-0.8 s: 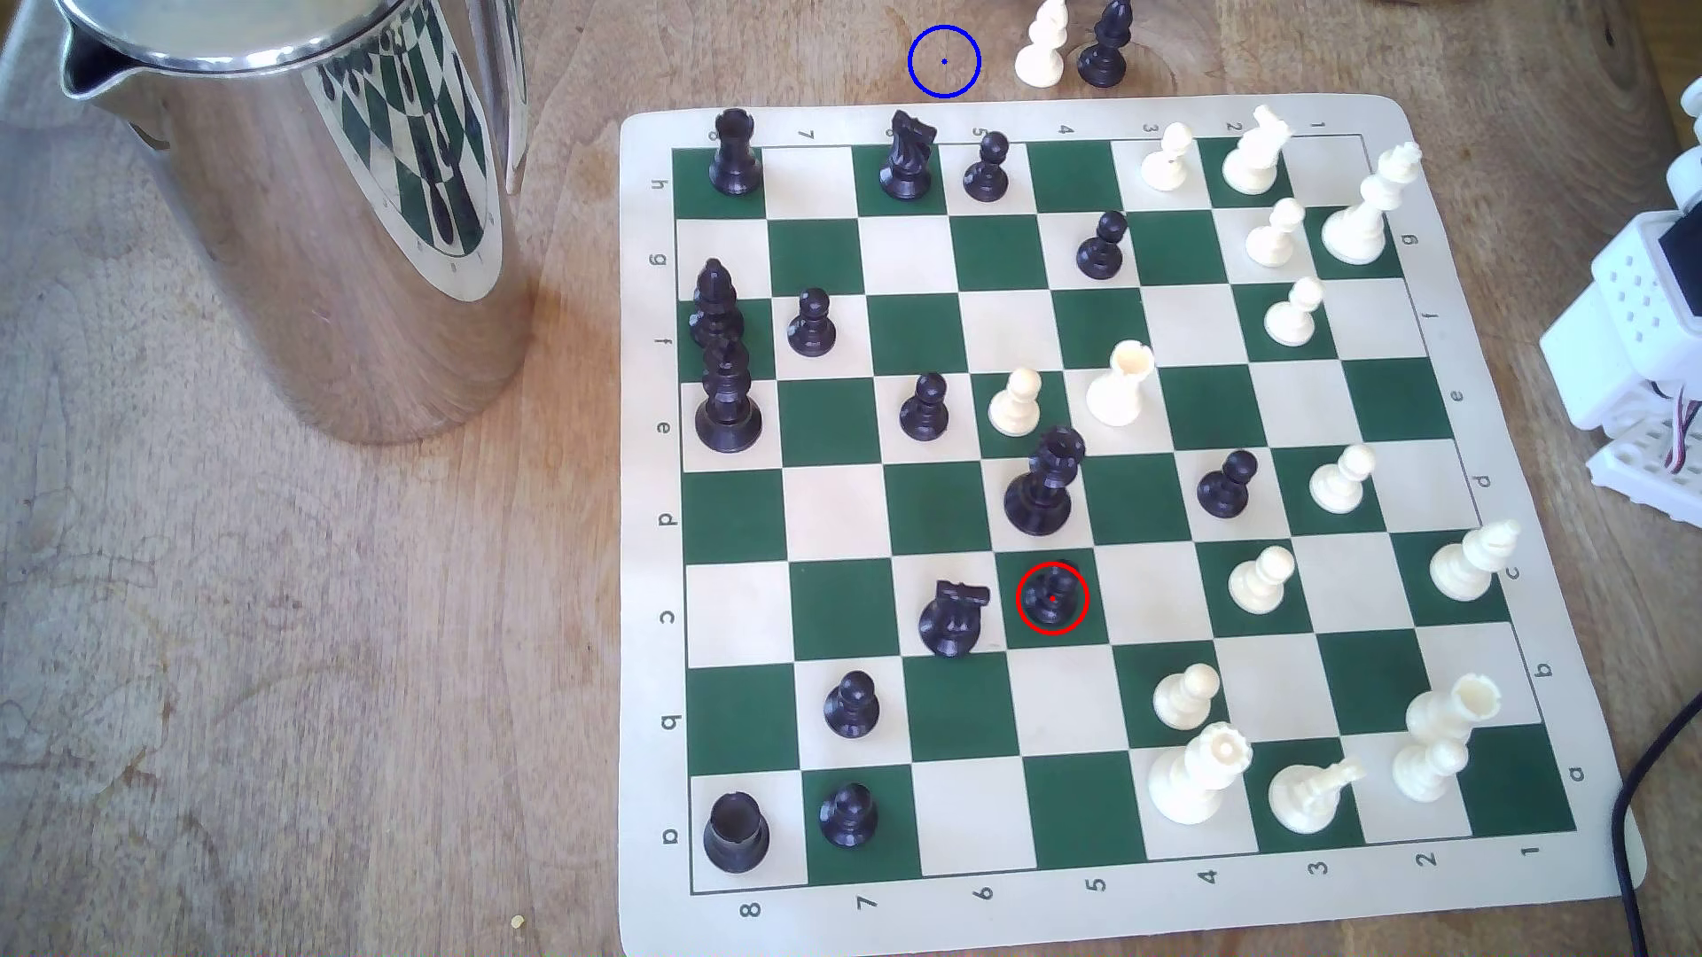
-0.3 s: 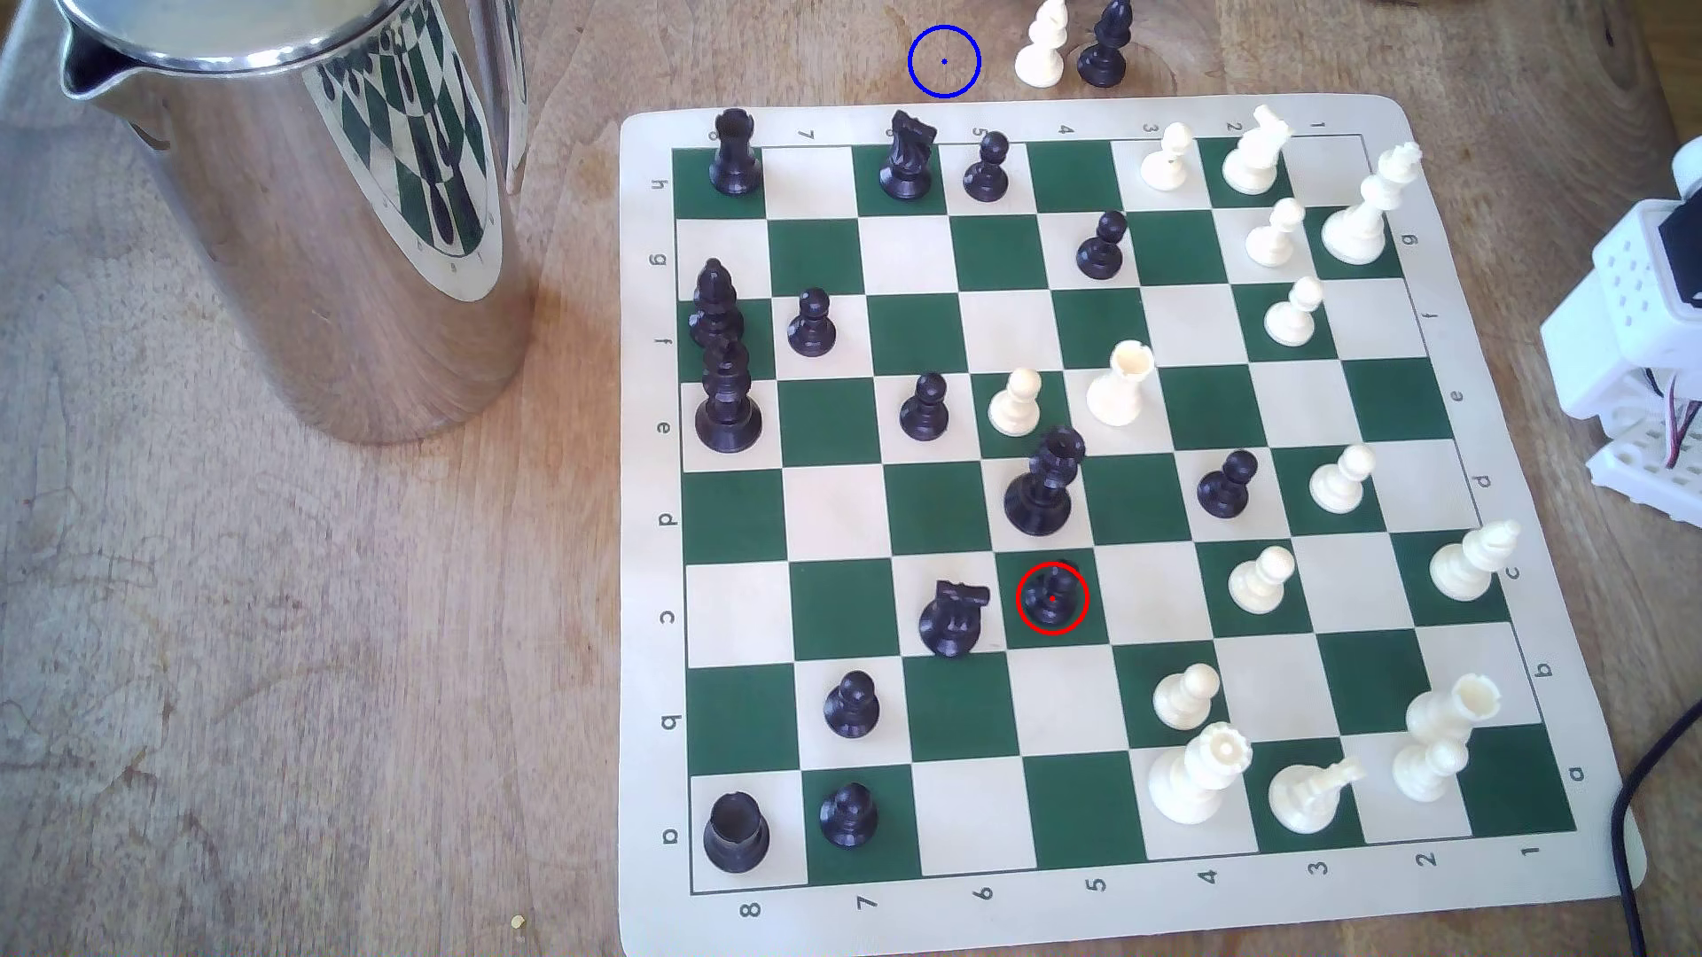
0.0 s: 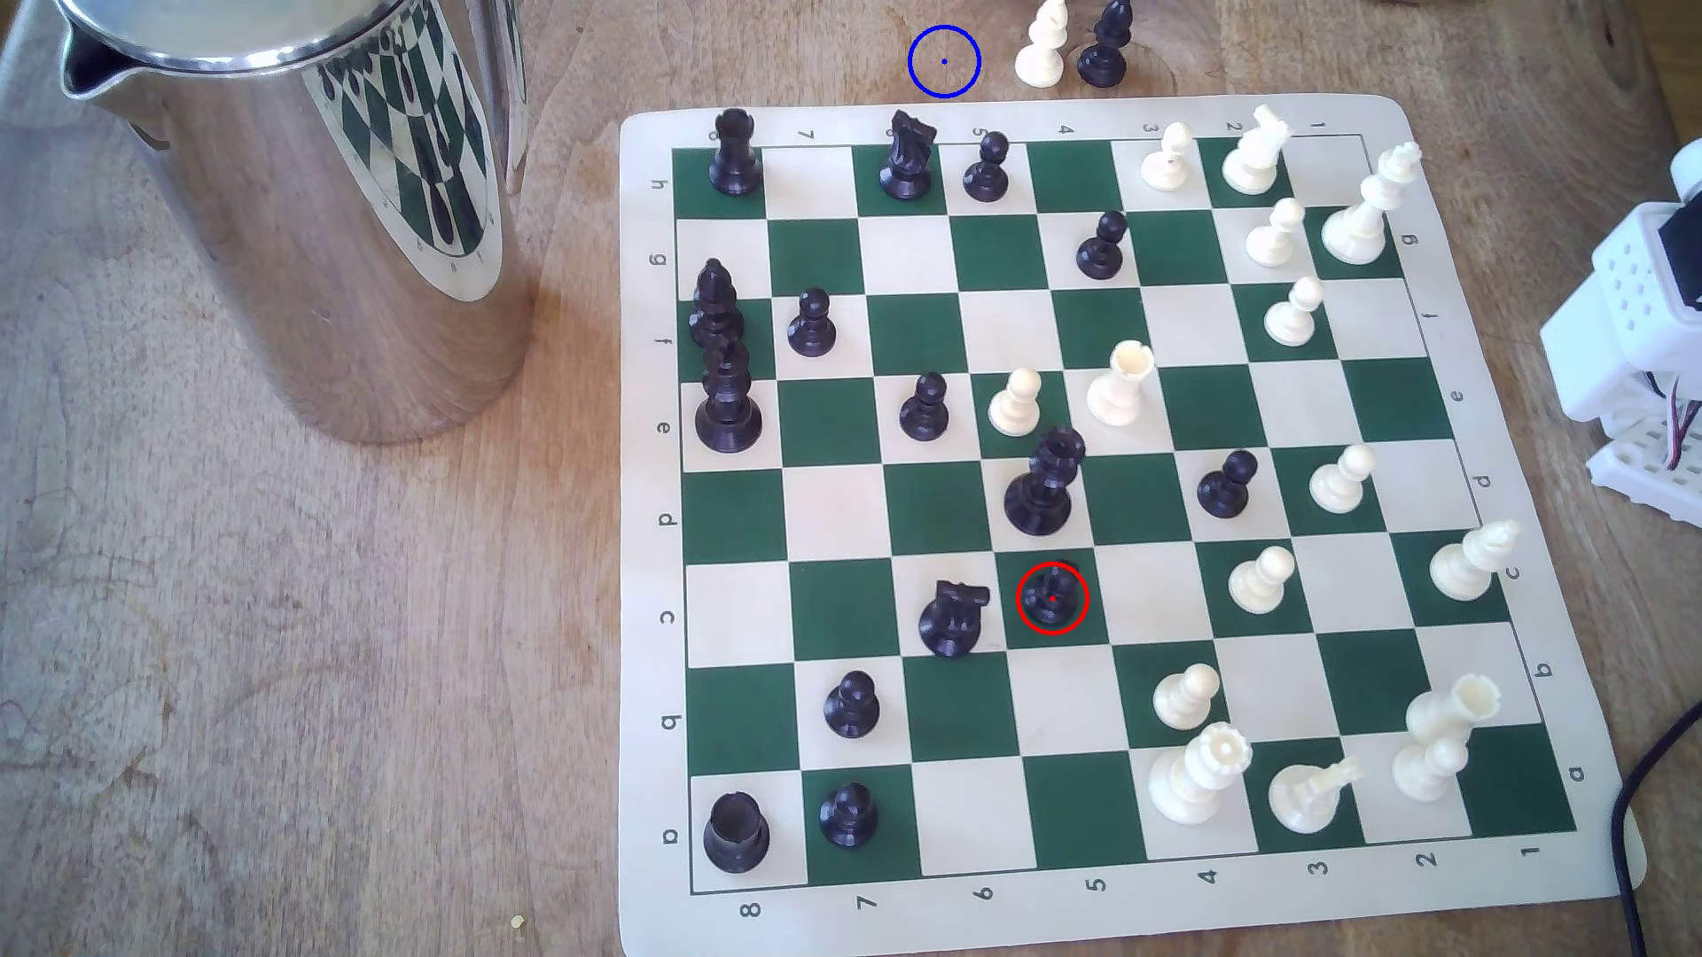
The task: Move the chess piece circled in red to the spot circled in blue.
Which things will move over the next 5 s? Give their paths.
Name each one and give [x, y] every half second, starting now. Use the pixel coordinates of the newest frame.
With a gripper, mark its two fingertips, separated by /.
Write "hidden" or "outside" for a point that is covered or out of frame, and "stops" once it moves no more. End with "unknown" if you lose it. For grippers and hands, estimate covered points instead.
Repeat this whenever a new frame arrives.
gripper: outside [1442, 161]/[1441, 161] [1235, 469]/[1234, 469] [1151, 571]/[1147, 551] [1137, 609]/[1130, 562] [1101, 611]/[1095, 557] [1076, 609]/[1071, 555] [1046, 611]/[1043, 557] [1041, 603]/[1039, 562] [1041, 601]/[1040, 573] [1042, 601]/[1041, 585]

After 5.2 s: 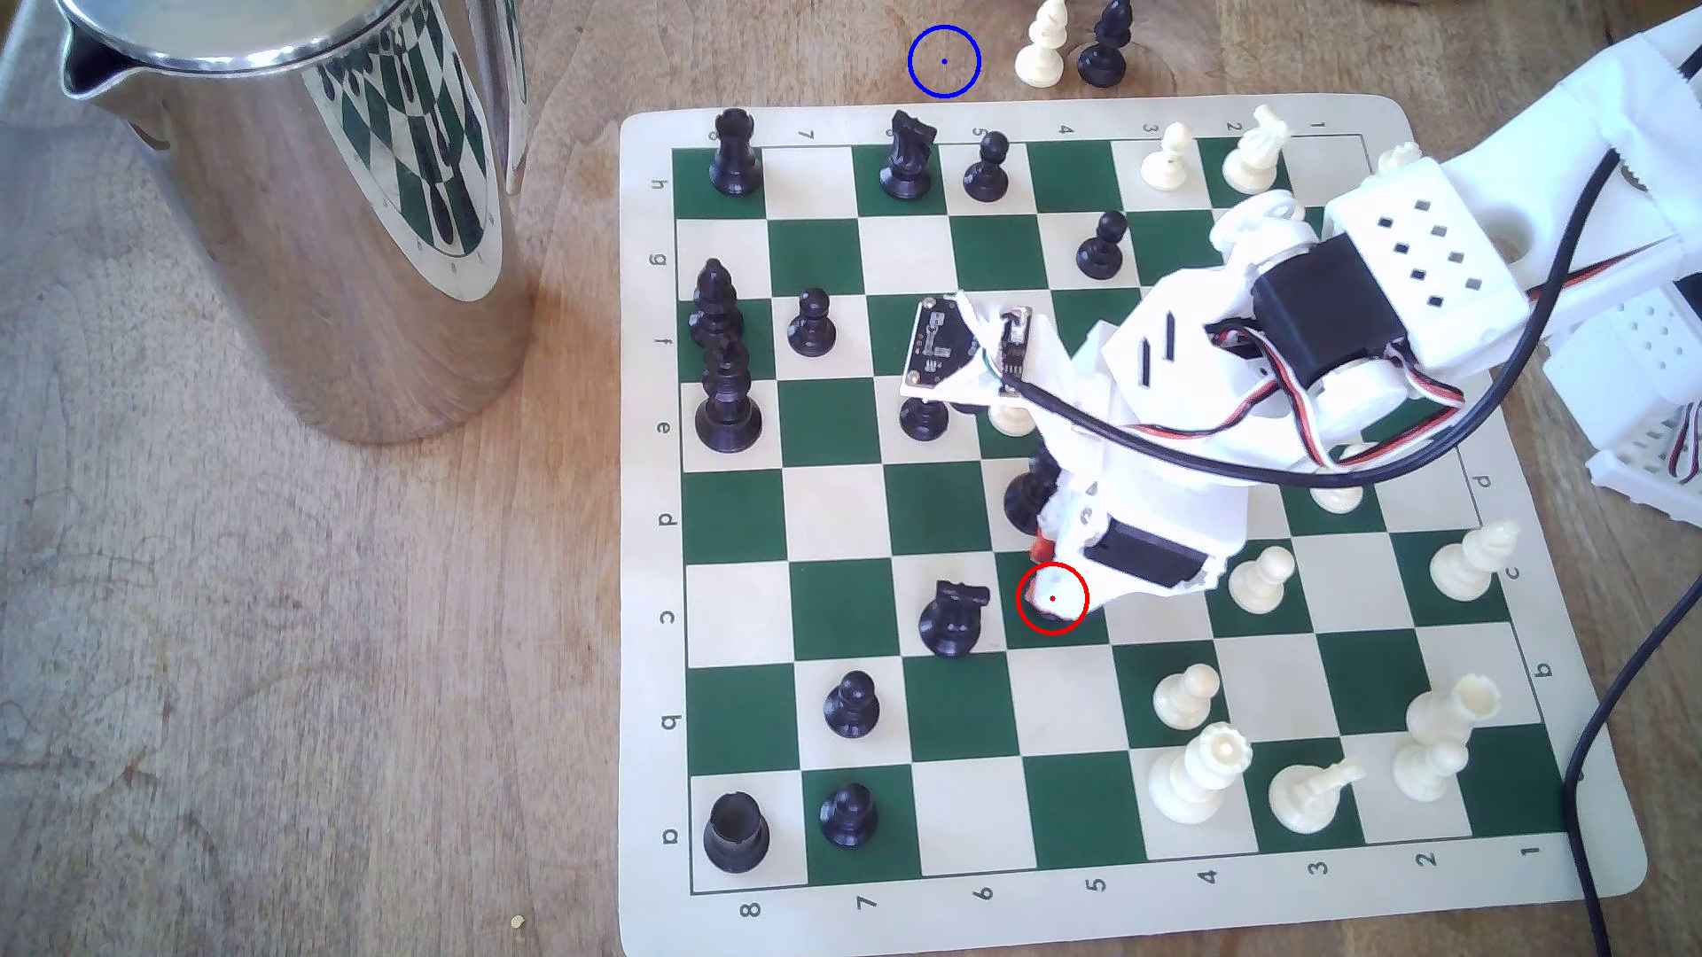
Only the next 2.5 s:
black chess pawn: [1048, 588] [1064, 497] [1040, 282] [1015, 67] [976, 20] [964, 38]
gripper: [1041, 611]/[1040, 595] [1055, 517]/[1053, 501] [1081, 62]/[1085, 49] [1007, 6]/outside [958, 10]/[965, 1] [949, 33]/[956, 25]

